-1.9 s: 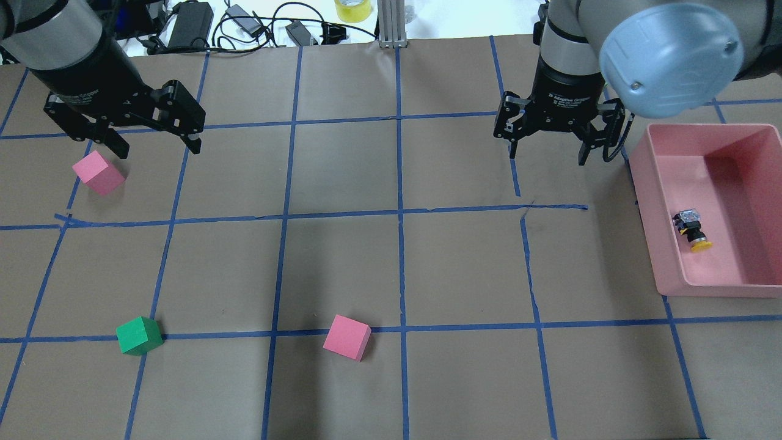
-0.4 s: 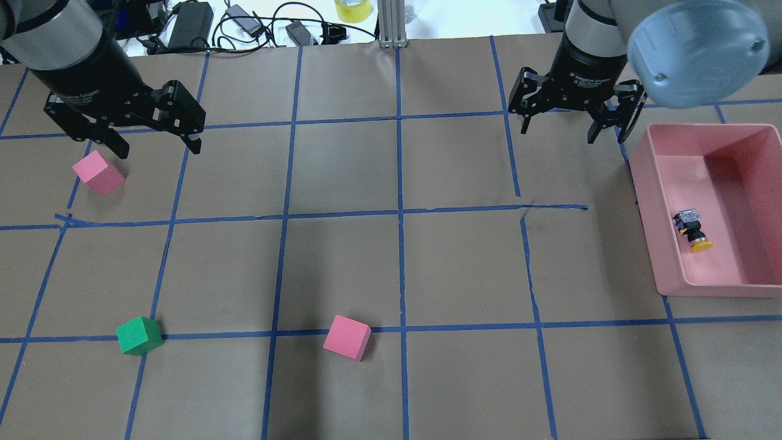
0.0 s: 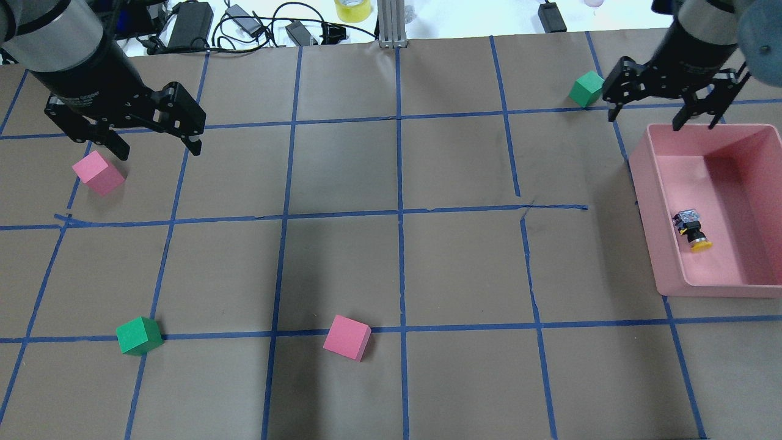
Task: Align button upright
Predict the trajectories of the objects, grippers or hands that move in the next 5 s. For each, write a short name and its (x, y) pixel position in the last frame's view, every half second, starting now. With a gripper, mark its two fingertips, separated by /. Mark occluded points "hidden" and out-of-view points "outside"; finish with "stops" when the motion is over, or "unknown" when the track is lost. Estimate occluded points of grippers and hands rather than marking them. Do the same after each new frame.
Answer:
robot's right gripper: (612, 118)/(671, 127) (677, 132)/(733, 138) (684, 161)/(736, 169) (677, 198)/(724, 206) (674, 209)/(713, 216) (691, 211)/(696, 212) (713, 194)/(713, 194) (712, 156)/(712, 156) (691, 171)/(721, 171) (684, 178)/(735, 177) (673, 174)/(721, 174)

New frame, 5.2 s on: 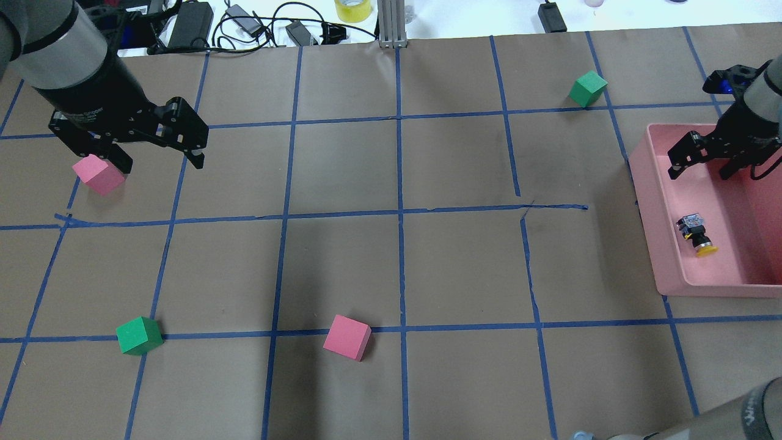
yellow-capped black push button: (696, 233) (696, 233) (696, 233) (696, 233) (696, 233) (697, 233) (704, 223) (727, 197) (696, 165) (570, 147) (466, 142)
robot's right gripper: (673, 175)/(720, 176) (721, 203)/(769, 205) (705, 203)/(755, 213) (681, 199)/(728, 206) (672, 210)/(717, 218) (665, 224)/(700, 231) (680, 215)/(701, 219) (707, 185)/(730, 189) (670, 153)/(694, 156) (534, 131)/(555, 135) (438, 130)/(457, 134)

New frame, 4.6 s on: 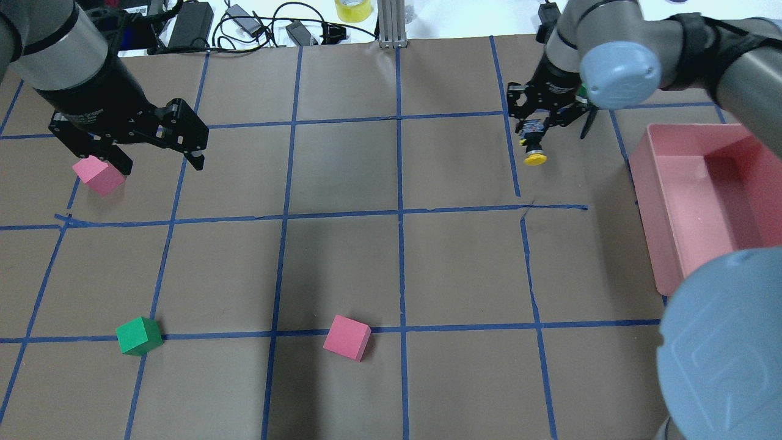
yellow-capped black push button: (533, 143) (458, 142) (412, 156) (389, 171) stops
robot's left gripper: (132, 169)/(198, 164) (133, 173)/(199, 169) (133, 173)/(199, 169) (133, 173)/(199, 170) (133, 174)/(199, 171) (131, 175)/(197, 173) (130, 175)/(197, 173) (130, 175)/(197, 173) (130, 175)/(196, 173) (133, 176)/(199, 173) (172, 172)/(234, 163)
robot's right gripper: (519, 130)/(540, 134) (430, 130)/(449, 135) (391, 142)/(409, 148) (378, 159)/(396, 164) (377, 161)/(396, 166) (371, 150)/(412, 157) (428, 148)/(473, 148) (513, 143)/(561, 138) (562, 137)/(614, 134) (546, 124)/(600, 122) (509, 124)/(565, 122)

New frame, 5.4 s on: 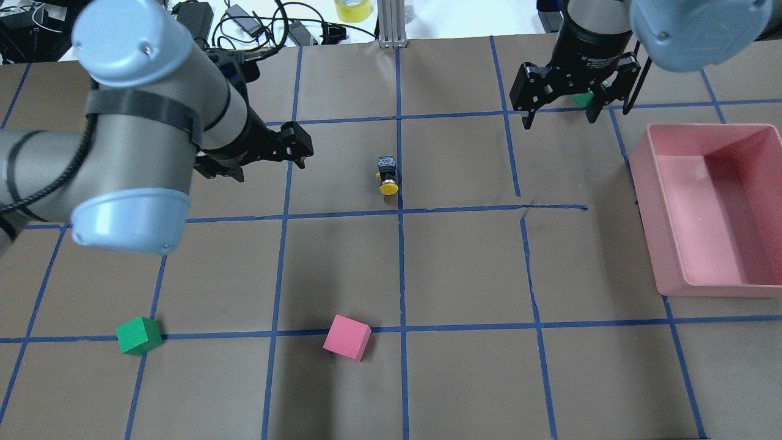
robot's left gripper: (243, 175)/(299, 163) (302, 191)/(351, 178) (345, 201)/(389, 187) (366, 205)/(407, 192) (374, 205)/(414, 195) (379, 190)/(420, 183) (377, 189)/(417, 186) (372, 185)/(405, 182) (376, 183)/(396, 181) (373, 169)/(391, 167) (362, 152)/(381, 150)
robot's right gripper: (527, 124)/(586, 119) (541, 128)/(602, 121) (541, 135)/(602, 127) (537, 135)/(598, 129) (526, 136)/(586, 131) (523, 136)/(584, 132) (521, 134)/(581, 131) (522, 133)/(582, 130) (522, 132)/(583, 129) (524, 124)/(585, 121) (525, 123)/(586, 120)

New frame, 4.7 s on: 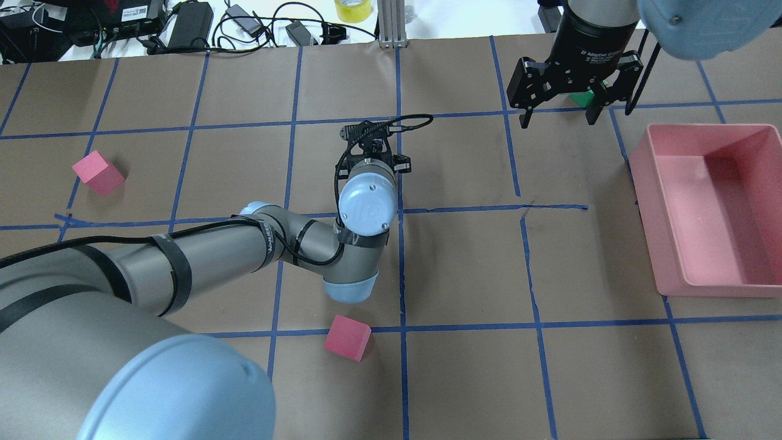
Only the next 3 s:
yellow-capped black push button: hidden hidden (384, 176) (389, 180) (394, 184) stops
robot's left gripper: (365, 158)/(383, 156) (363, 157)/(383, 154) (376, 186)/(393, 177) (392, 189)/(407, 178) (390, 193)/(405, 182) (385, 196)/(405, 182) (343, 168)/(381, 140)
robot's right gripper: (525, 124)/(586, 121) (525, 121)/(585, 117) (525, 120)/(585, 117) (527, 132)/(588, 130) (530, 145)/(591, 142) stops

